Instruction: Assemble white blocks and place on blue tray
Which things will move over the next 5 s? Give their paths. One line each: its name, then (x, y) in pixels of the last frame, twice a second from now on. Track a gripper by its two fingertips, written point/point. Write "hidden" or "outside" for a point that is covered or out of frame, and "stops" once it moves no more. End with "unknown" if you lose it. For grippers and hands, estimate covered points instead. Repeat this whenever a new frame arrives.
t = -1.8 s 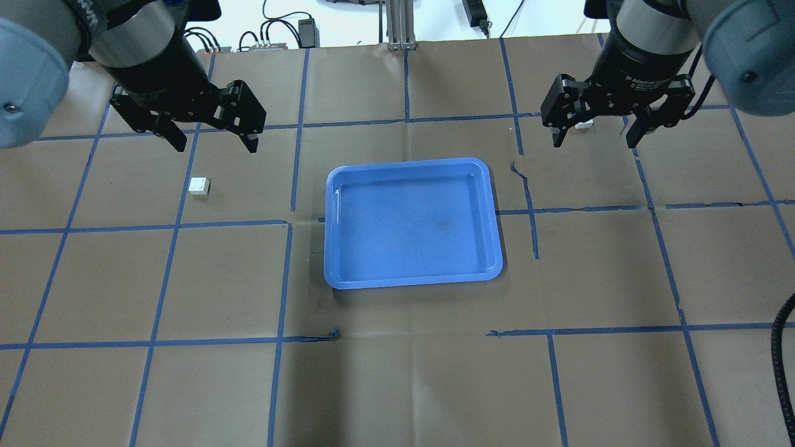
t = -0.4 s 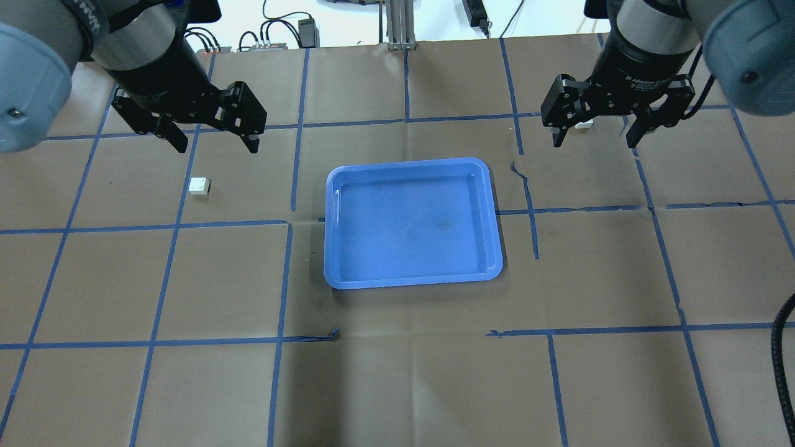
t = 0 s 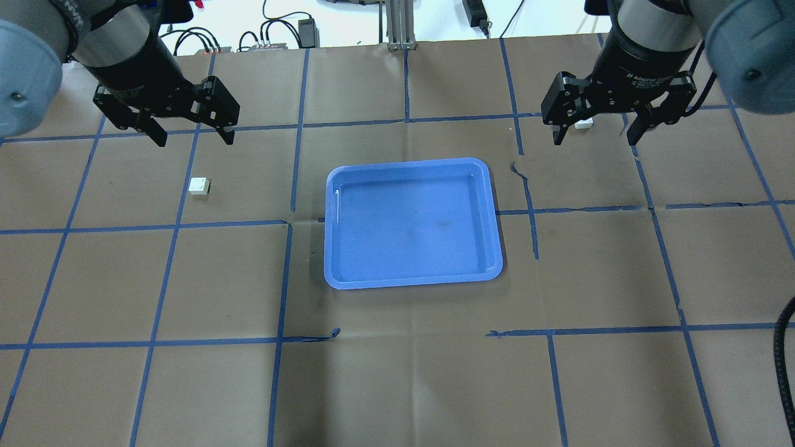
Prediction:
white block: (199, 186) (199, 186) (199, 186) (199, 186) (199, 186) (199, 186) (204, 180) (263, 167) hidden hidden (401, 230)
robot's left gripper: (166, 141)/(228, 139) (149, 152)/(203, 146) (158, 180)/(202, 171) (169, 185)/(209, 181) (177, 181)/(213, 181) (191, 181)/(207, 181) (200, 173)/(213, 175) (265, 158)/(274, 169) (336, 187)/(337, 202) (363, 209)/(365, 224) (400, 217)/(402, 231)
robot's right gripper: (559, 140)/(626, 140) (563, 140)/(622, 122) (583, 139)/(616, 100) (635, 120)/(638, 75) (668, 57)/(651, 14) (667, 56)/(647, 20) (633, 91)/(620, 57) (605, 116)/(594, 86) (599, 122)/(589, 91) (596, 132)/(585, 102) (593, 134)/(583, 106)

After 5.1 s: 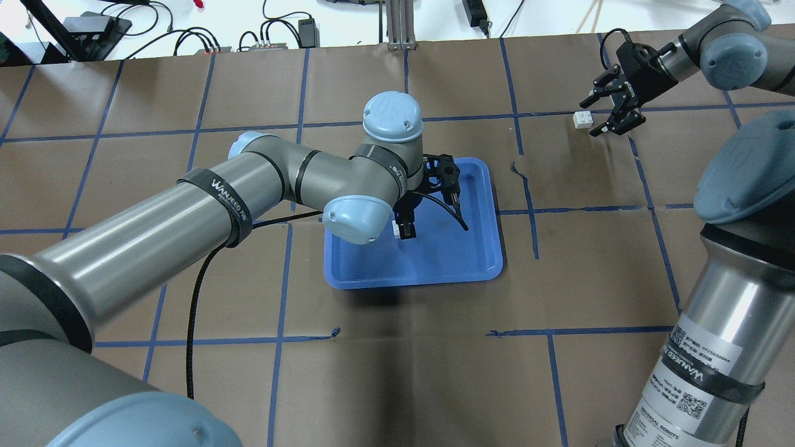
white block: (583, 120) (583, 120) (589, 110) (595, 101) (574, 120) (526, 157) (484, 182) (449, 202) (434, 213) (432, 221) (429, 228)
robot's left gripper: (403, 219)/(405, 233) (410, 218)/(414, 243) (409, 205)/(415, 241) (363, 177)/(373, 217) (260, 189)/(278, 241) (195, 179)/(227, 226) (142, 160)/(206, 172) (165, 139)/(233, 130) (199, 121)/(263, 110) (192, 124)/(257, 114) (189, 125)/(255, 114)
robot's right gripper: (592, 134)/(583, 106) (587, 127)/(583, 113) (593, 115)/(589, 102) (603, 104)/(598, 91) (574, 130)/(569, 116) (528, 169)/(524, 154) (471, 197)/(470, 182) (439, 214)/(440, 199) (430, 227)/(430, 212) (429, 232)/(430, 217) (431, 240)/(431, 224)

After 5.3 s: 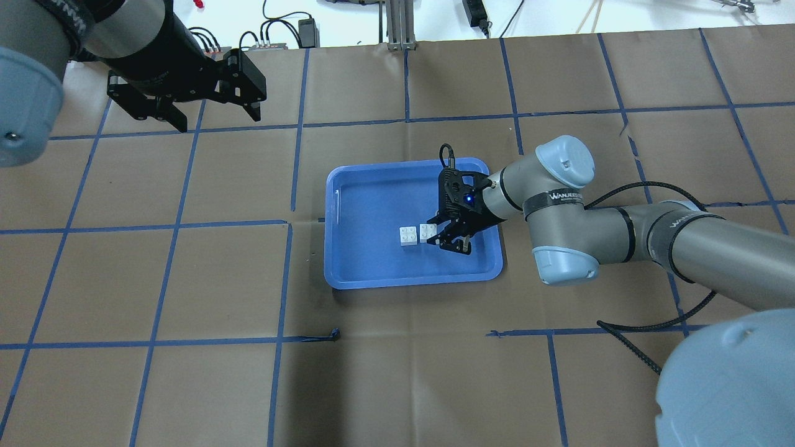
robot's left gripper: (188, 125)/(255, 115) (189, 127)/(255, 116) (190, 132)/(256, 122) (190, 138)/(257, 127) (191, 138)/(257, 128) (192, 141)/(258, 131) (193, 149)/(259, 139) (193, 150)/(259, 140) (194, 152)/(260, 142) (195, 159)/(261, 149) (197, 163)/(263, 153)
robot's right gripper: (430, 240)/(430, 225) (429, 241)/(429, 226) (429, 242)/(429, 226) (429, 242)/(429, 226) (426, 241)/(426, 226) (425, 241)/(426, 226) (426, 242)/(426, 227) (426, 243)/(426, 228) (426, 245)/(426, 226) (426, 246)/(426, 225) (428, 245)/(431, 208)

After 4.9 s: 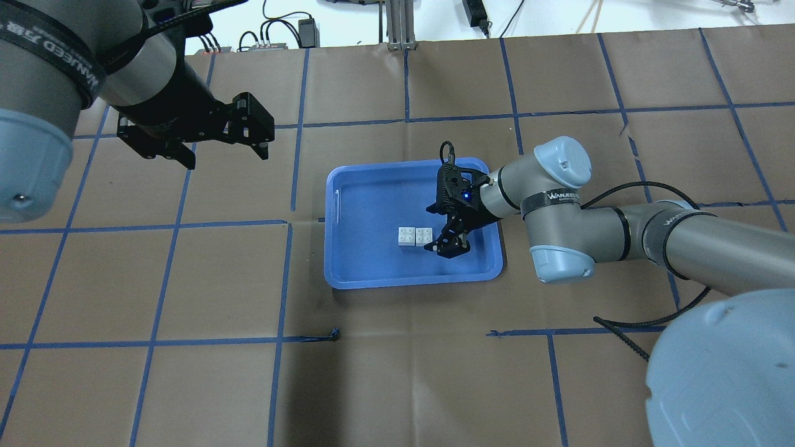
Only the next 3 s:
robot's right gripper: (427, 246)/(429, 214) (437, 233)/(443, 194) (470, 215)/(484, 178) (505, 185)/(540, 155) (552, 138)/(609, 124) (582, 115)/(656, 115) (563, 140)/(637, 139)

